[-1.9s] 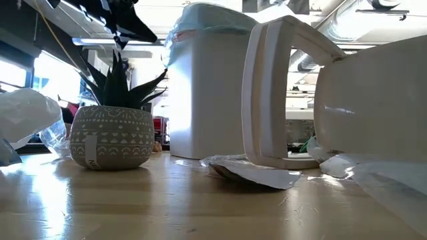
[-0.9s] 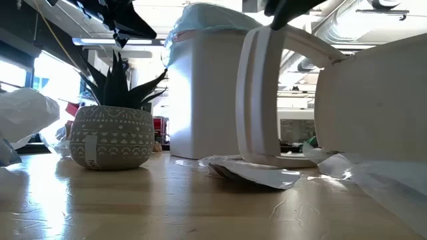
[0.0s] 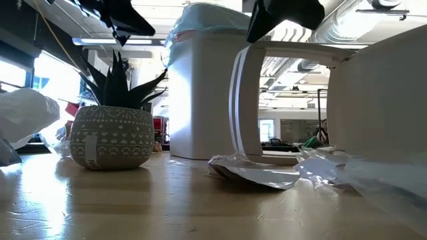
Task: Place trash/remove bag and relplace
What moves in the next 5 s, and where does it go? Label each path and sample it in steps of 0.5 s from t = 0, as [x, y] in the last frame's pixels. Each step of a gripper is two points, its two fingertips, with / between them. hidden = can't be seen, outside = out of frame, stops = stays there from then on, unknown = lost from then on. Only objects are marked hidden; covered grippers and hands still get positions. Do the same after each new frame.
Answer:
white trash can lid: [338, 100] [338, 100] [338, 100] [338, 100] [334, 100] [327, 101] [321, 102] [318, 103] [318, 105] [328, 105] [328, 105]
robot's left gripper: [155, 32]/[155, 32] [154, 33]/[154, 33] [153, 34]/[153, 34] [153, 34]/[153, 34] [153, 34]/[153, 34] [153, 34]/[153, 34] [153, 34]/[153, 34] [152, 34]/[152, 34] [153, 34]/[153, 34] [154, 32]/[154, 32] [167, 8]/[167, 8]
robot's right gripper: [252, 41]/[252, 41] [238, 3]/[238, 3] [259, 18]/[259, 14] [266, 52]/[267, 38] [274, 81]/[270, 63] [256, 70]/[256, 54] [251, 64]/[252, 48] [247, 70]/[248, 55] [251, 65]/[251, 65] [237, 4]/[237, 4] outside

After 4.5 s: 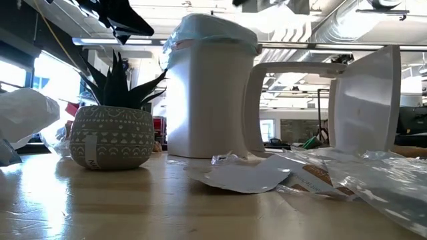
white trash can lid: [328, 105] [328, 105] [329, 105] [329, 105] [329, 105] [329, 105] [334, 104] [336, 95] [312, 59] [288, 23] [258, 3]
robot's left gripper: [154, 32]/[154, 32] [167, 8]/[167, 8] [216, 49]/[215, 43] [214, 53]/[213, 46] [212, 55]/[211, 48] [212, 58]/[210, 52] [211, 59]/[210, 53] [211, 60]/[209, 54] [214, 26]/[212, 15] outside outside
robot's right gripper: [237, 4]/[237, 4] outside outside outside [381, 0]/[393, 8] [350, 45]/[366, 52] [353, 79]/[368, 82] [358, 86]/[358, 86] [342, 68]/[342, 68] [325, 11]/[325, 11] outside

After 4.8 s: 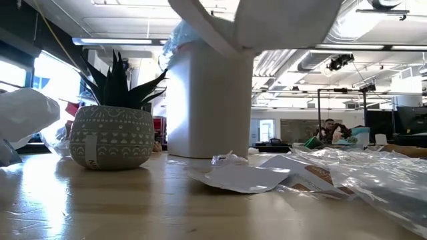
white trash can lid: [260, 3] [253, 3] [252, 4] [250, 5] [246, 5] [248, 4] [248, 4] [248, 3] [240, 1] [230, 1] hidden
white trash can with blue liner: [211, 87] [211, 87] [211, 87] [211, 87] [211, 87] [211, 87] [211, 87] [210, 87] [200, 91] stops

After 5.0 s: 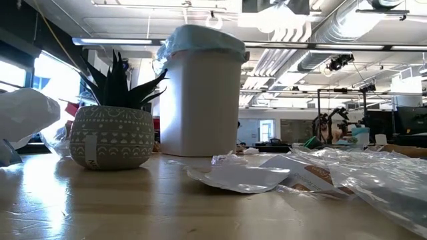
robot's left gripper: outside outside outside outside outside outside outside outside outside outside [164, 21]/[167, 15]
robot's right gripper: outside outside outside outside outside outside outside outside outside outside [233, 19]/[235, 21]

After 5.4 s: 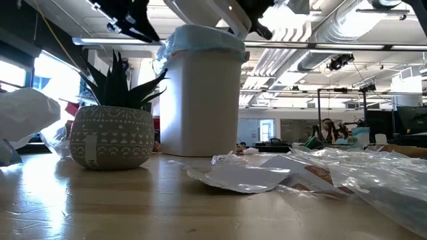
white trash can lid: [208, 7] [209, 8] [215, 16] [218, 16] [220, 17] [228, 18] [235, 16] [242, 15] stops
white trash can with blue liner: [200, 91] [207, 91] [218, 91] [226, 90] [238, 89] stops
robot's left gripper: [152, 42]/[158, 40] [164, 65]/[170, 63] [170, 66]/[176, 63] [171, 65]/[176, 63] [173, 62]/[178, 59] [173, 53]/[179, 49] [183, 24]/[188, 16] [196, 34]/[200, 27] [197, 39]/[201, 34] [196, 41]/[200, 35] [195, 44]/[200, 39]
robot's right gripper: [228, 38]/[230, 40] [230, 41]/[232, 42] [238, 47]/[240, 48] [242, 48]/[244, 50] [245, 47]/[247, 49] [253, 41]/[255, 42] [260, 40]/[263, 41] [268, 40]/[271, 41] [265, 41]/[269, 42] stops

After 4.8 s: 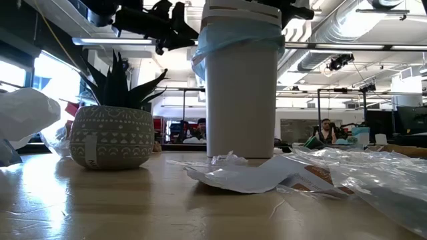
white trash can lid: [241, 13] [236, 17] [238, 13] [241, 12] [244, 9] [250, 8] [253, 8] [255, 8] [257, 8] [256, 13] [251, 16]
white trash can with blue liner: [240, 90] [237, 90] [240, 89] [244, 89] [244, 89] stops
robot's left gripper: [195, 43]/[200, 38] [194, 46]/[199, 41] [194, 46]/[199, 41] [197, 45]/[201, 39] [197, 45]/[201, 40] [204, 49]/[208, 43] [206, 44]/[211, 38] [206, 43]/[211, 37] [207, 42]/[212, 36] [206, 36]/[211, 30] [216, 57]/[222, 53]
robot's right gripper: [264, 39]/[269, 41] [259, 35]/[270, 39] [263, 35]/[274, 39] [264, 36]/[275, 40] [264, 33]/[275, 37] [271, 29]/[282, 33] [271, 30]/[283, 33] [269, 30]/[285, 34] [269, 31]/[286, 35] [266, 35]/[283, 39] [268, 37]/[285, 41]

